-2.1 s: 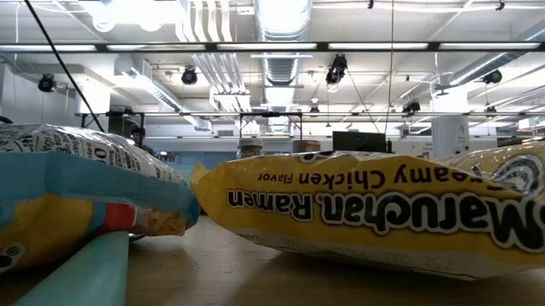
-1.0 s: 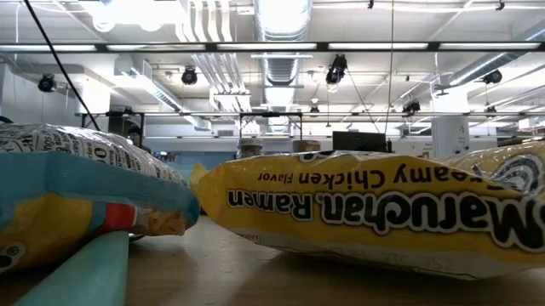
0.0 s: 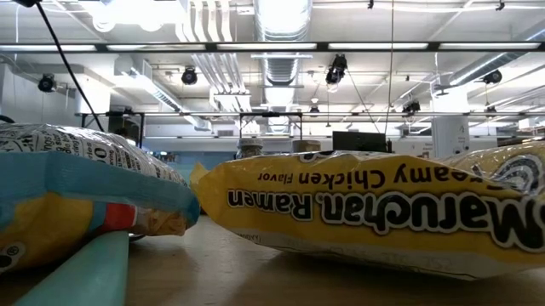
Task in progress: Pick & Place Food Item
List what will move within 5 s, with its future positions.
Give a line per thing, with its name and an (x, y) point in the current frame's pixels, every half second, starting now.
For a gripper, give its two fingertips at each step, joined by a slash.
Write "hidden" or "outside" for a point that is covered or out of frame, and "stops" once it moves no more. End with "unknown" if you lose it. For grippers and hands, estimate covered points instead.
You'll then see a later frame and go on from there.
small red food box: hidden hidden hidden hidden hidden (248, 30) (258, 79) (250, 115) (243, 146) (244, 154) (243, 159)
robot's left gripper: outside outside outside outside outside (239, 34)/(245, 20) (250, 78)/(259, 73) (243, 126)/(252, 123) (236, 148)/(244, 145) (240, 154)/(249, 150) (238, 161)/(248, 157)

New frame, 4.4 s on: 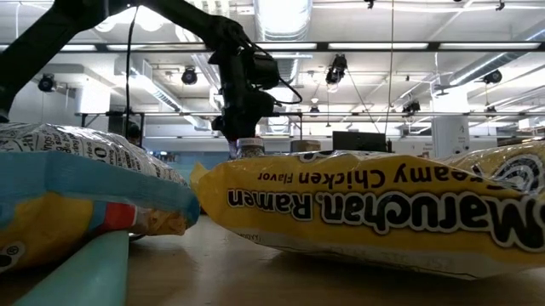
robot's left gripper: (240, 153)/(249, 150) (239, 158)/(248, 154) (238, 166)/(248, 161) (234, 173)/(245, 168) (236, 174)/(247, 170) (237, 175)/(249, 170) (231, 173)/(249, 166) (223, 119)/(237, 109) (183, 66)/(181, 51) (100, 61)/(58, 40) (30, 26)/outside

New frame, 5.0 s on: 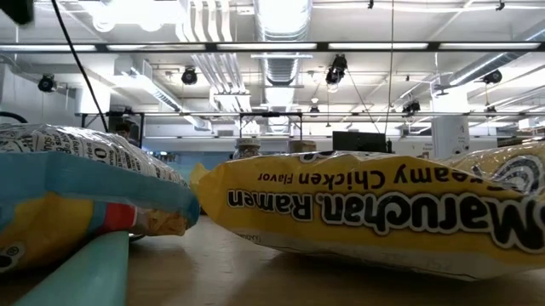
dark blue snack bag: hidden hidden hidden hidden hidden hidden hidden (9, 64) (133, 22) (181, 9) (186, 6)
robot's left gripper: (30, 26)/outside outside outside outside outside outside outside outside outside outside outside

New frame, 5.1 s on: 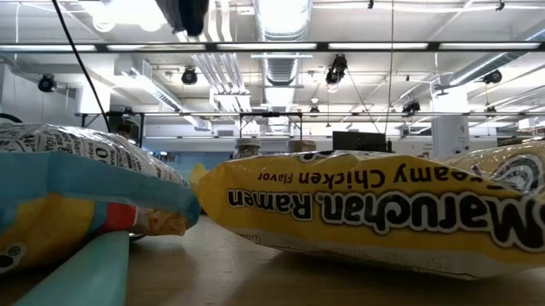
dark blue snack bag: (185, 5) (193, 5) (201, 5) (199, 4) (195, 4) hidden (353, 19) (365, 50) (384, 102) (381, 135) (379, 154)
robot's left gripper: outside outside outside outside outside outside outside outside outside (140, 5)/outside (139, 8)/outside
robot's right gripper: outside outside outside outside outside outside outside (358, 15)/(358, 15) (374, 75)/(374, 75) (366, 107)/(366, 107) (373, 133)/(373, 133)

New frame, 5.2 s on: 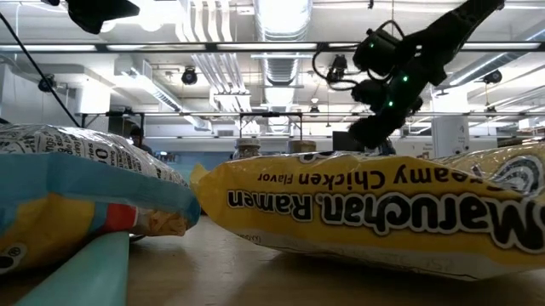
robot's left gripper: (140, 10)/outside (140, 15)/outside (141, 15)/outside (141, 15)/outside (140, 15)/outside (140, 16)/outside outside outside outside outside outside
robot's right gripper: (371, 142)/(371, 142) (359, 159)/(359, 159) (352, 158)/(352, 158) (345, 165)/(349, 164) (339, 158)/(353, 155) (359, 126)/(378, 134) (381, 117)/(403, 133) (436, 125)/(468, 146) (465, 179)/(510, 203) (452, 187)/(471, 198) (458, 194)/(481, 206)

